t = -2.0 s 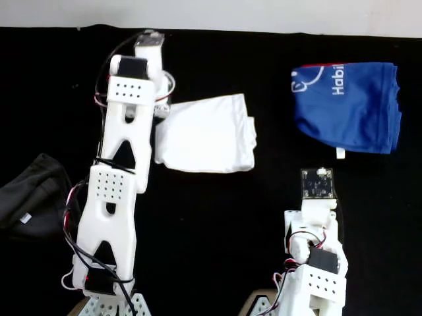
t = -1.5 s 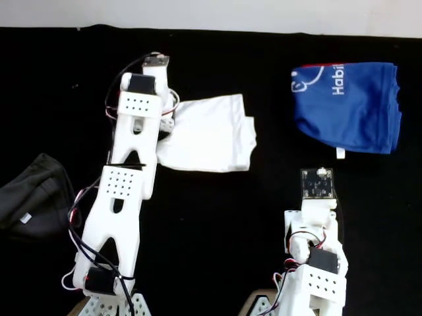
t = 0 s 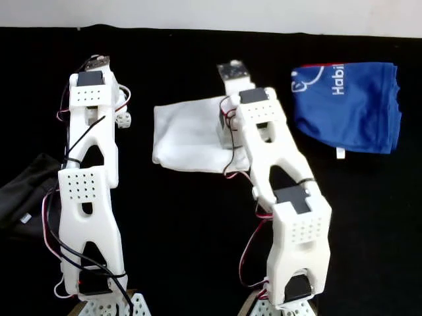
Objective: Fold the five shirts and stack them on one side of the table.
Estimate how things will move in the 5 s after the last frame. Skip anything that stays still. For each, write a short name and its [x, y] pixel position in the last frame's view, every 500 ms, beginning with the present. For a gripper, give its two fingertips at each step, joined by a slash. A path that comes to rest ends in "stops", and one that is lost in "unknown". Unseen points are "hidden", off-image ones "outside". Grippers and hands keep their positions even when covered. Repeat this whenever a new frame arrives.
white folded shirt: [204, 135] [205, 135] [206, 135] [206, 135] [221, 128] [285, 101] [339, 100] [347, 109] [347, 111] stops
right gripper: [229, 130]/[244, 126] [234, 120]/[250, 117] [236, 118]/[253, 114] [230, 141]/[246, 134] [250, 125]/[256, 124] [308, 87]/[314, 87] [372, 89]/[377, 91] [386, 104]/[392, 106] [382, 106]/[392, 108] [374, 108]/[390, 112] [366, 109]/[383, 113]

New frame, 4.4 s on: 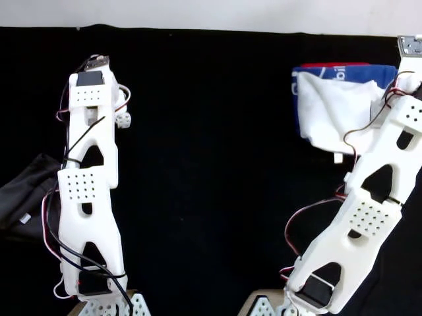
white folded shirt: [347, 113] [347, 113] [347, 113] [347, 113] [348, 113] [349, 111] [349, 111] [350, 112] [356, 113] stops
right gripper: [376, 107]/[392, 111] [368, 109]/[384, 113] [360, 110]/[377, 115] [351, 112]/[370, 117] [368, 99]/[379, 102] [387, 83]/[393, 85] [379, 82]/[386, 84] [373, 85]/[381, 87] [389, 87]/[398, 90] [377, 76]/[391, 79] [374, 63]/[389, 66]

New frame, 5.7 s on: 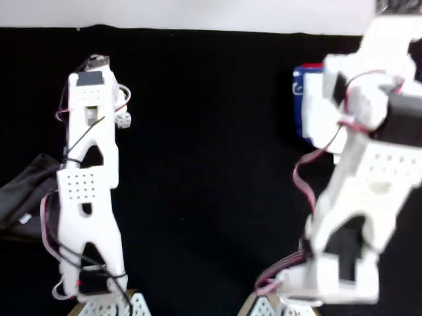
dark grey printed shirt: [37, 200] [37, 200] [37, 200] [37, 200] [37, 200] [37, 200] [39, 193] [49, 178] [82, 158] [146, 133] [171, 151]
left gripper: [111, 134]/[117, 134] [111, 134]/[117, 134] [48, 158]/[62, 151] [18, 184]/[46, 170] [30, 198]/[61, 183] [33, 199]/[52, 189] [47, 180]/[53, 177] [86, 142]/[92, 140] [132, 103]/[138, 104] [158, 72]/[164, 74] [124, 96]/[130, 95]
right gripper: [356, 66]/[369, 68] [292, 165]/[301, 163] [288, 186]/[295, 185] [285, 199]/[291, 197] stops

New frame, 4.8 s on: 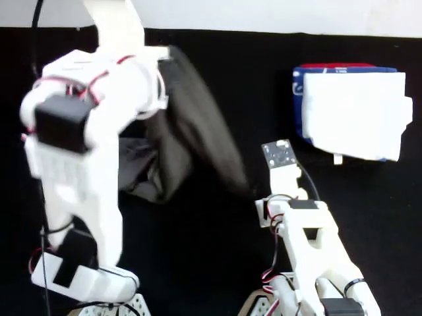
dark grey printed shirt: [173, 140] [168, 168] [129, 171] [103, 177] [92, 180] [107, 174] [175, 117] [201, 140] [196, 115] [168, 126] [168, 127]
left gripper: [152, 69]/[158, 70] [84, 136]/[89, 133] [34, 145]/[38, 140] outside outside [1, 187]/[5, 182] [57, 138]/[61, 133] [94, 156]/[99, 152] [104, 160]/[109, 156] [56, 174]/[60, 170] [57, 178]/[61, 173]
right gripper: [285, 199]/[291, 197] [285, 199]/[291, 197] [263, 199]/[272, 195] [209, 194]/[224, 184] [153, 180]/[171, 167] [162, 146]/[167, 143] [243, 71]/[249, 69] [262, 99]/[270, 96] [229, 47]/[245, 43] [235, 60]/[260, 53] [231, 89]/[256, 80]

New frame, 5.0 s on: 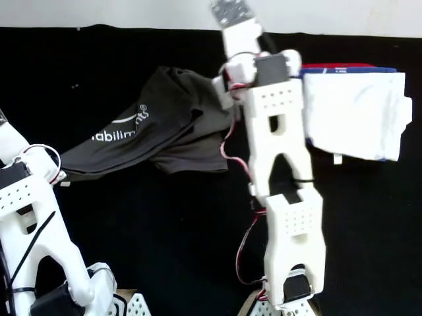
dark grey printed shirt: [168, 127] [168, 127] [175, 122] [181, 116] [191, 108] [209, 100] [215, 133] [219, 140] [223, 146] [221, 148] [220, 148]
left gripper: [57, 178]/[61, 173] [57, 178]/[61, 173] [63, 177]/[67, 172] [69, 176]/[73, 172] [71, 163]/[76, 159] [66, 125]/[70, 120] [95, 171]/[101, 166] [128, 179]/[140, 176] [149, 186]/[167, 184] [125, 187]/[146, 184] [121, 179]/[143, 179]
right gripper: [231, 89]/[256, 80] [206, 130]/[229, 121] [228, 112]/[245, 105] [250, 93]/[261, 90] [274, 68]/[281, 67] [298, 31]/[307, 31] [294, 55]/[302, 55] [296, 85]/[303, 85] [299, 110]/[305, 109] [306, 115]/[313, 114] [307, 114]/[313, 114]

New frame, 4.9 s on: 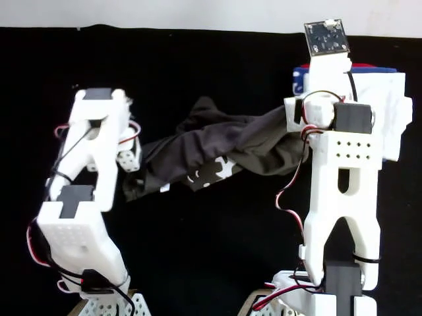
dark grey printed shirt: [220, 148] [220, 148] [220, 148] [220, 145] [221, 142] [212, 124] [194, 125] [216, 137] [237, 148] [223, 145] [209, 142]
left gripper: [118, 180]/[140, 179] [131, 177]/[152, 177] [137, 192]/[149, 192] [125, 168]/[134, 167] [112, 144]/[118, 142] [86, 112]/[92, 110] [21, 99]/[29, 102] [21, 104]/[29, 108] [21, 109]/[29, 114] [38, 96]/[45, 99] [55, 84]/[61, 84]
right gripper: [307, 115]/[313, 114] [307, 114]/[314, 113] [307, 115]/[313, 114] [309, 106]/[316, 106] [312, 98]/[319, 97] [320, 60]/[330, 61] [351, 67]/[365, 68] [380, 74]/[393, 76] [409, 80]/[421, 83] [369, 57]/[381, 59] [329, 34]/[340, 35]

